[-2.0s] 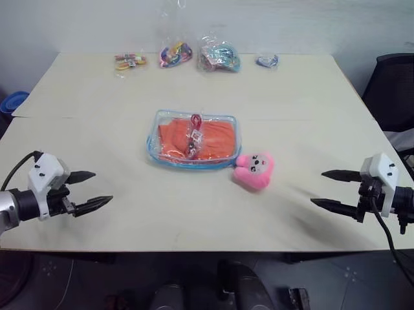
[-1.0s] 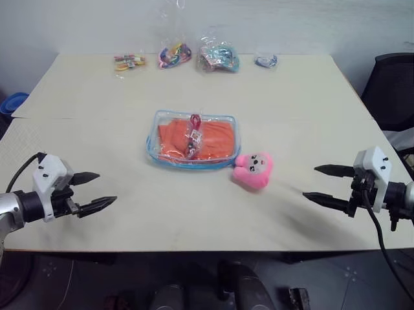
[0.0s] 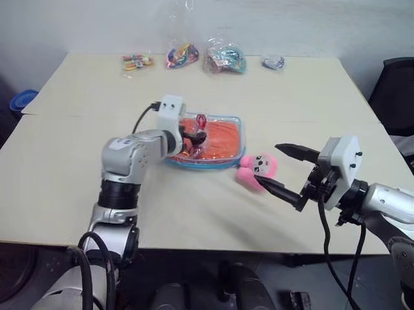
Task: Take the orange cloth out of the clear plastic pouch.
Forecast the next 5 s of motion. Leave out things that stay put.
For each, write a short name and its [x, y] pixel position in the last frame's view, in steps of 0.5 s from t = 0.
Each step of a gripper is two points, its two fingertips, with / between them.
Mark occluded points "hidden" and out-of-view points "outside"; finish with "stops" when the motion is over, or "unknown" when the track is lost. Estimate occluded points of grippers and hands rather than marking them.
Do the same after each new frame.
red cable in plastic wrapper: [199, 136] [152, 142] [94, 148] [46, 160] [50, 174] [54, 176] hidden hidden hidden hidden [50, 178]
clear pouch with blue trim: [199, 140] [198, 140] [198, 140] [201, 139] [198, 139] [201, 139] [196, 140] [199, 139] [201, 154] [195, 163] [196, 164]
orange cloth: [201, 139] [200, 139] [201, 139] [202, 139] [200, 139] [202, 139] [198, 139] [200, 138] [201, 152] [197, 163] [198, 163]
pink plush keychain: [258, 171] [256, 171] [257, 171] [258, 172] [256, 171] [258, 171] [255, 171] [255, 171] [264, 177] [265, 180] [267, 180]
left gripper: [202, 135]/[206, 136] [159, 145]/[162, 147] [96, 158]/[99, 161] [44, 174]/[47, 178] [45, 182]/[49, 187] [95, 118]/[118, 134] [154, 133]/[155, 160] [160, 145]/[161, 153] [162, 169]/[162, 172] [156, 178]/[155, 181] [146, 169]/[146, 195]
right gripper: [274, 146]/[254, 176] [264, 153]/[249, 185] [249, 162]/[243, 198] [237, 169]/[236, 208] [237, 167]/[235, 204] [257, 158]/[248, 191] [261, 156]/[251, 192] [266, 162]/[254, 197] [267, 174]/[257, 211] [270, 180]/[267, 219] [283, 166]/[269, 194]

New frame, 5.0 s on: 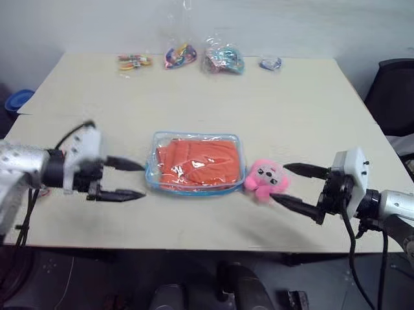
red cable in plastic wrapper: [50, 178] hidden hidden hidden hidden [46, 180] [45, 180] [44, 181] [44, 181] stops
clear pouch with blue trim: [196, 164] [190, 164] [192, 164] [192, 164] [192, 164] [193, 164] [192, 164] [191, 164] [188, 164] stops
pink plush keychain: [267, 180] [260, 178] [261, 176] [239, 198] [219, 214] [222, 212] [223, 211] [220, 209] [215, 211] [211, 209] [203, 210]
left gripper: [146, 169]/[146, 195] [179, 160]/[179, 187] [180, 157]/[181, 184] [180, 162]/[182, 188] [186, 182]/[186, 207] [207, 186]/[207, 211] [213, 195]/[214, 214] [211, 201]/[212, 209] [206, 207]/[208, 210] [203, 206]/[204, 209] [194, 207]/[195, 210]
right gripper: [283, 166]/[269, 194] [284, 173]/[264, 181] [274, 176]/[269, 177] [256, 195]/[251, 201] [230, 203]/[225, 222] [238, 181]/[239, 219] [246, 164]/[248, 198] [235, 159]/[239, 188] [229, 163]/[233, 183] [226, 174]/[230, 184] [229, 180]/[231, 183]

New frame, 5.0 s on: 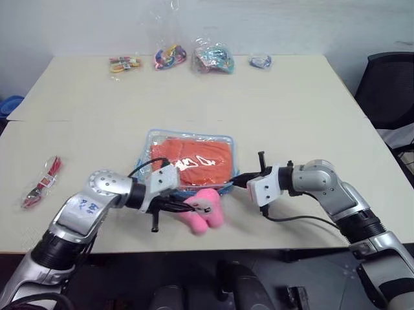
clear pouch with blue trim: [186, 163] [204, 160] [213, 164] [214, 165] [215, 165] [220, 165] [222, 163] [228, 161] [236, 164] [234, 164] [230, 166]
orange cloth: [191, 163] [206, 160] [215, 165] [216, 165] [217, 165] [222, 165] [224, 163] [229, 161] [236, 162] [234, 162] [231, 164]
pink plush keychain: [203, 210] [155, 195] [123, 165] [132, 167] [138, 174] [140, 177] [141, 178] [146, 177] [162, 180] stops
left gripper: [194, 207]/[195, 210] [146, 194]/[148, 196] [114, 167]/[115, 169] [111, 154]/[119, 168] [116, 138]/[127, 165] [177, 141]/[173, 172] [182, 145]/[176, 175] [188, 154]/[185, 170] [203, 176]/[204, 181] [200, 175]/[199, 181] [182, 173]/[182, 188]
right gripper: [229, 180]/[231, 183] [242, 182]/[245, 185] [253, 189]/[256, 192] [262, 175]/[259, 196] [272, 165]/[264, 201] [272, 175]/[261, 210] [274, 176]/[262, 211] [272, 179]/[259, 212] [256, 192]/[253, 197] [252, 184]/[246, 197] [257, 183]/[255, 197]

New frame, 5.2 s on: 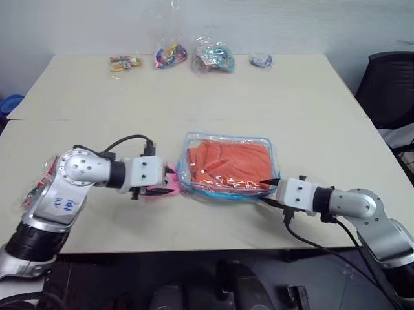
clear pouch with blue trim: [228, 167] [230, 166] [230, 167] [230, 169] [231, 168] [232, 167] [233, 167] [235, 166] [239, 171] [242, 172] [245, 173]
orange cloth: [230, 165] [231, 165] [231, 166] [231, 168] [232, 167] [233, 166] [233, 166] [235, 165] [237, 170] [240, 171] [243, 172]
pink plush keychain: [162, 180] [162, 177] [157, 178] [147, 177] [144, 175] [141, 174] [141, 176] [142, 175] [148, 174] [153, 175] [158, 176]
left gripper: [175, 172]/[175, 191] [158, 175]/[157, 188] [155, 176]/[155, 180] [144, 172]/[144, 180] [138, 165]/[140, 182] [146, 159]/[148, 184] [197, 160]/[194, 184] [198, 163]/[196, 177] [201, 171]/[203, 176] [206, 170]/[208, 175] [211, 169]/[213, 175]
right gripper: [259, 182]/[258, 197] [253, 187]/[254, 192] [254, 188]/[255, 192] [257, 188]/[257, 196] [261, 185]/[258, 204] [264, 182]/[257, 209] [260, 179]/[248, 206] [263, 182]/[251, 208] [261, 189]/[251, 213] [265, 186]/[253, 207] [268, 184]/[255, 201]

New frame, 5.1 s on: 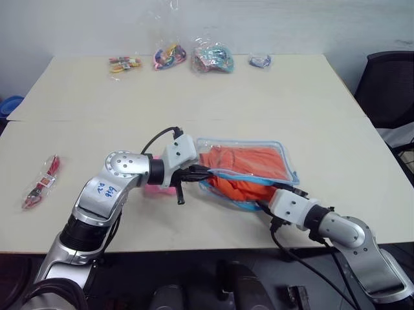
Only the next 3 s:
clear pouch with blue trim: [246, 173] [246, 173] [247, 173] [253, 169] [242, 161] [241, 159] [234, 158]
orange cloth: [243, 172] [244, 171] [244, 171] [246, 183] [268, 197] [313, 157] [340, 168]
pink plush keychain: [159, 176] [160, 176] [162, 176] [168, 176] [169, 176] [169, 175] [161, 176]
left gripper: [212, 169]/[213, 174] [213, 170]/[215, 175] [214, 169]/[216, 174] [222, 160]/[223, 164] [208, 161]/[210, 165] [198, 154]/[204, 172] [190, 135]/[197, 158]
right gripper: [269, 183]/[256, 200] [271, 179]/[255, 193] [259, 180]/[253, 184] [255, 194]/[252, 196] [296, 175]/[297, 186] [343, 148]/[343, 155] [359, 176]/[357, 185]

